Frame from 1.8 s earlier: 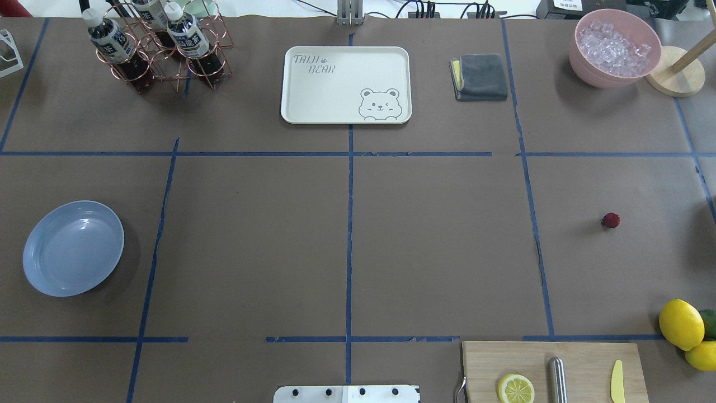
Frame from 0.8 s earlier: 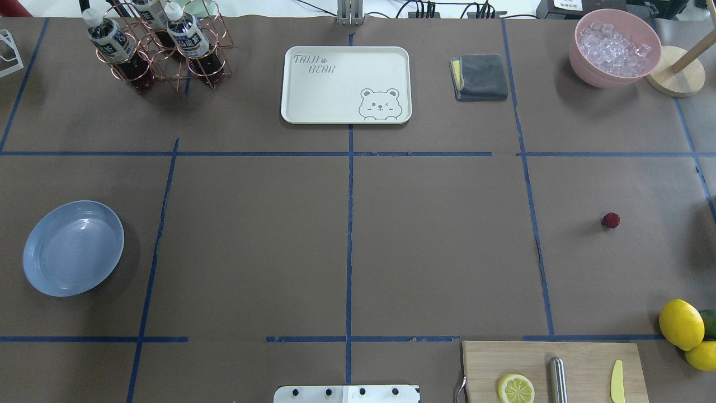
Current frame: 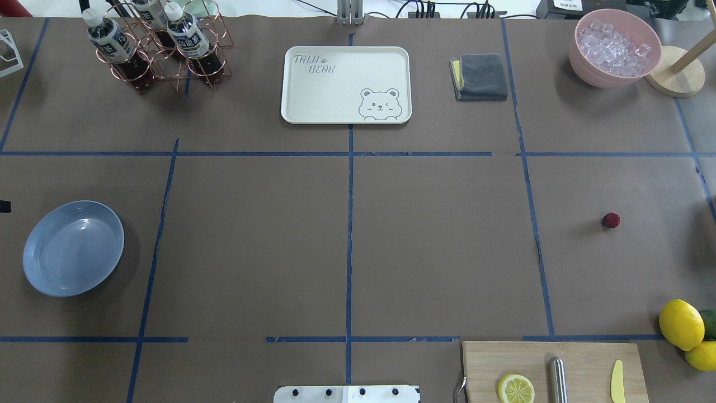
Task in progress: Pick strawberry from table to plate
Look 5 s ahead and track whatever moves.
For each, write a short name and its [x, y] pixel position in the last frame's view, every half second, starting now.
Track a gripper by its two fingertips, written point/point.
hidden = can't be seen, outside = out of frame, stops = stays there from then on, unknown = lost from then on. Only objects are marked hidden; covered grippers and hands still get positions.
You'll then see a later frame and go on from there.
blue plate: [73, 249] [73, 249] [73, 248] [78, 242] [82, 241] [112, 223] [160, 193] [284, 200] [339, 215] [348, 226] [349, 227]
left gripper: [10, 204]/[10, 210] [40, 222]/[40, 227] [48, 233]/[48, 239] [43, 236]/[43, 241] [39, 240]/[39, 244] [70, 224]/[69, 229] [117, 199]/[117, 205] [244, 204]/[242, 210] [304, 218]/[302, 224] [316, 226]/[314, 232] [313, 201]/[312, 210]
right gripper: outside outside outside outside outside outside [662, 137]/[664, 147] [619, 146]/[619, 158] [604, 151]/[603, 164] [605, 155]/[604, 167] [602, 178]/[601, 191]

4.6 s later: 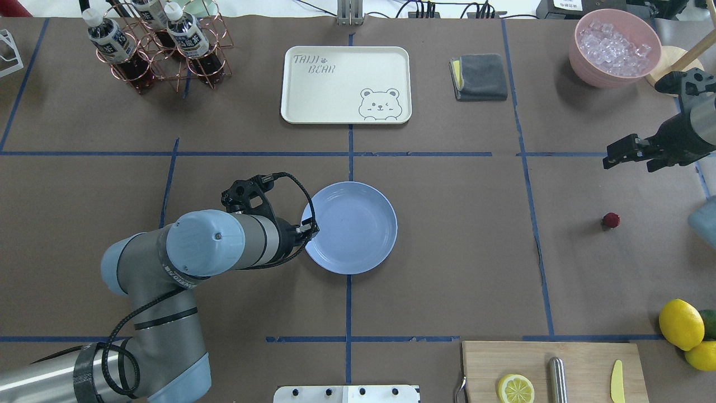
red strawberry: [611, 221] [611, 221] [611, 221] [611, 221] [610, 218] [609, 214] [605, 207] [513, 172] [412, 187] [363, 215] [350, 227]
left gripper: [318, 226]/[315, 233] [311, 192]/[311, 202] [308, 176]/[308, 188] [308, 176]/[308, 187] [304, 171]/[304, 182] [299, 163]/[299, 175] [289, 151]/[288, 163] [203, 114]/[204, 128] [78, 96]/[81, 111] outside outside
right gripper: [605, 156]/[604, 168] [600, 187]/[600, 199] [596, 203]/[597, 216] [596, 206]/[598, 220] [598, 206]/[600, 219] [601, 204]/[601, 215] [600, 199]/[600, 209] [508, 166]/[514, 173] [405, 183]/[418, 184] [355, 212]/[371, 211] [342, 224]/[358, 224]

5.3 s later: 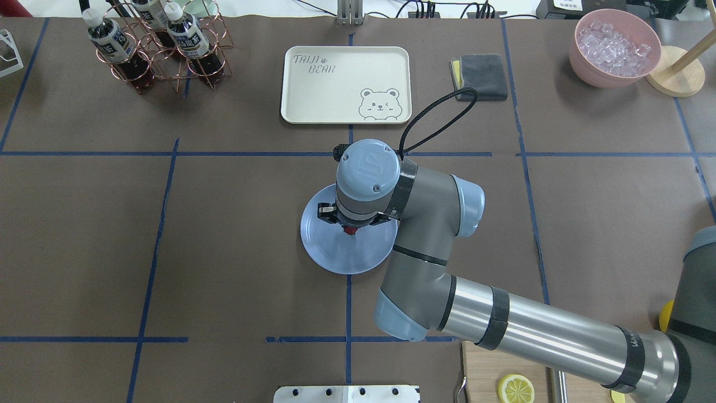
right gripper: [342, 225]/[358, 225] [339, 225]/[364, 225] [339, 216]/[366, 216] [385, 187]/[410, 184] [554, 143]/[565, 150] outside outside outside outside outside outside

